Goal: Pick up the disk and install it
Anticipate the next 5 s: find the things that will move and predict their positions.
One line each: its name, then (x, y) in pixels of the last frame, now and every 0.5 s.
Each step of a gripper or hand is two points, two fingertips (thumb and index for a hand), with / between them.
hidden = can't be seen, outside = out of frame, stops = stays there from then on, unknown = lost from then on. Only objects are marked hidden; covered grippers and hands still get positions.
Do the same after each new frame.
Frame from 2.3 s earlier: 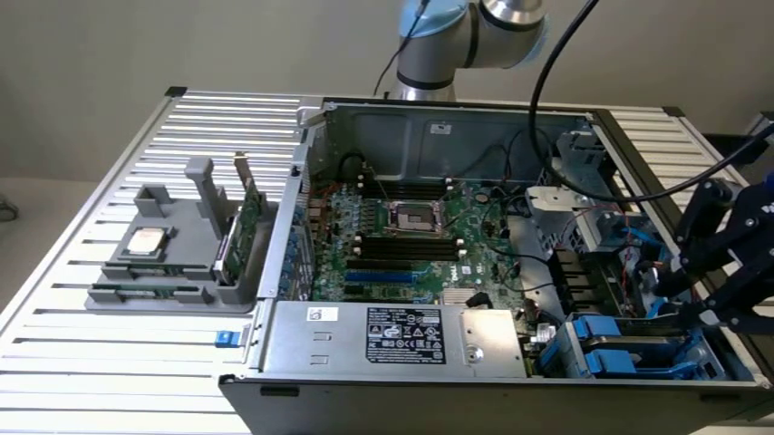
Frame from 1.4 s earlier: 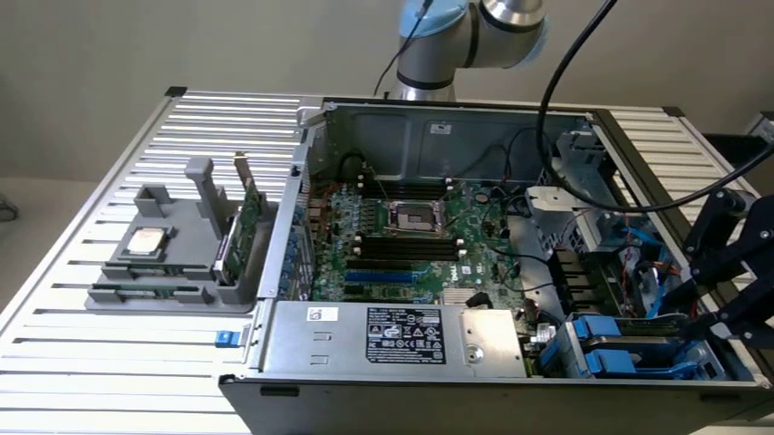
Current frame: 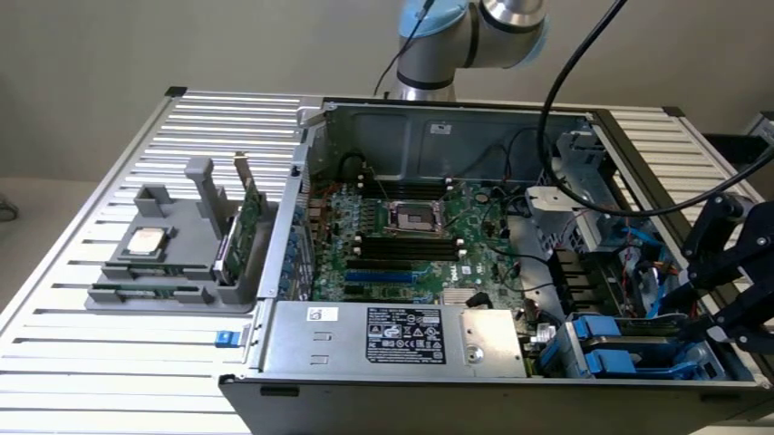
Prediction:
gripper: (688, 335)/(672, 306) (688, 336)/(672, 306) (689, 335)/(673, 305) (684, 326)/(678, 313) (682, 322)/(678, 315) (675, 321)/(671, 313) (664, 319)/(660, 311) (657, 319)/(654, 312) (653, 319)/(650, 312) (651, 315)/(647, 308) (652, 312)/(649, 305)

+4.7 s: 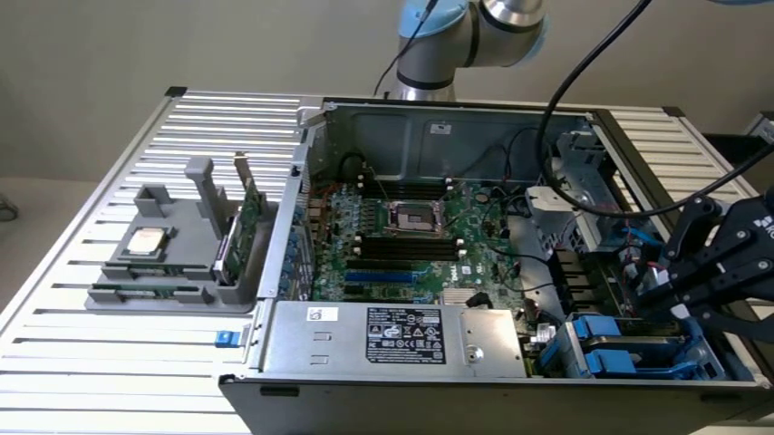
human hand on the left: outside outside outside outside outside outside outside outside outside (194, 86)/(189, 101) (213, 93)/(204, 111)
human hand on the right: outside outside outside outside outside outside outside outside outside (189, 33)/(205, 40) (342, 50)/(357, 59)

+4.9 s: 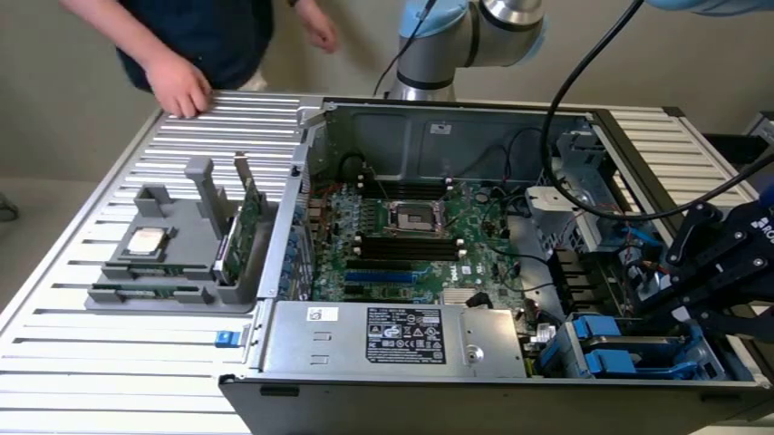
human hand on the left: (210, 93)/(204, 110) (223, 89)/(208, 104) (292, 80)/(278, 90) (397, 69)/(389, 77) outside (539, 77)/(528, 88) (584, 82)/(572, 91) (626, 85)/(612, 94) (654, 85)/(639, 94) (666, 85)/(651, 94) (670, 87)/(654, 97)

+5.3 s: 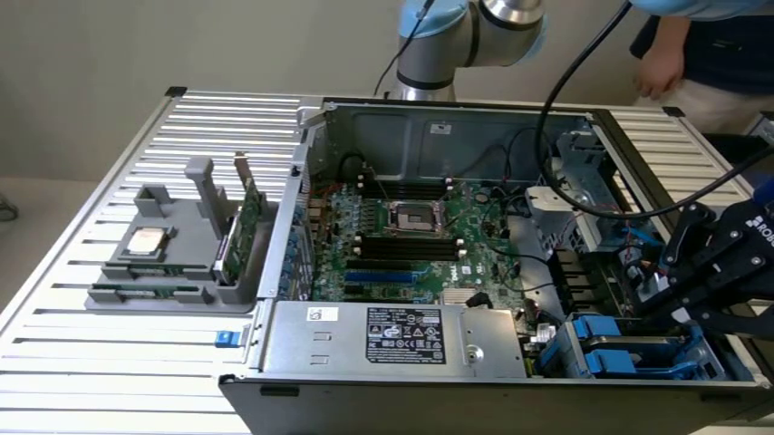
human hand on the left: (672, 88)/(657, 98) (674, 90)/(657, 100) (674, 91)/(657, 101) (673, 92)/(656, 103) (683, 93)/(668, 104) (700, 93)/(682, 103) outside outside outside outside outside

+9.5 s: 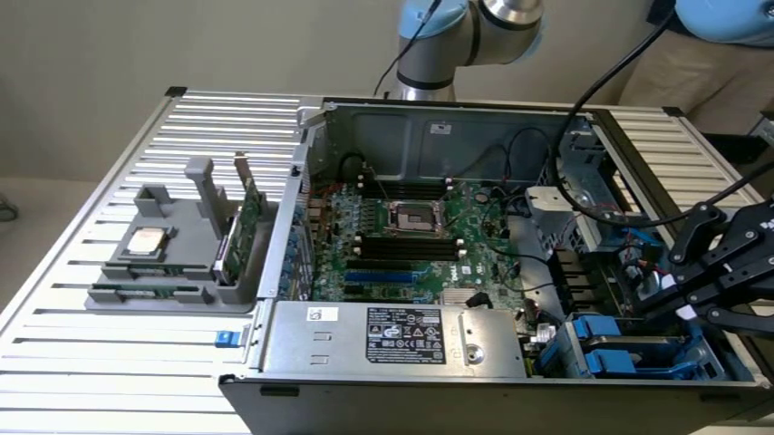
gripper: (653, 319)/(650, 312) (654, 319)/(650, 312) (654, 319)/(650, 312) (653, 320)/(649, 313) (653, 321)/(649, 314) (654, 323)/(651, 316) (654, 325)/(650, 318) (653, 327)/(650, 320) (654, 328)/(651, 321) (659, 336)/(647, 314) (668, 341)/(646, 300)

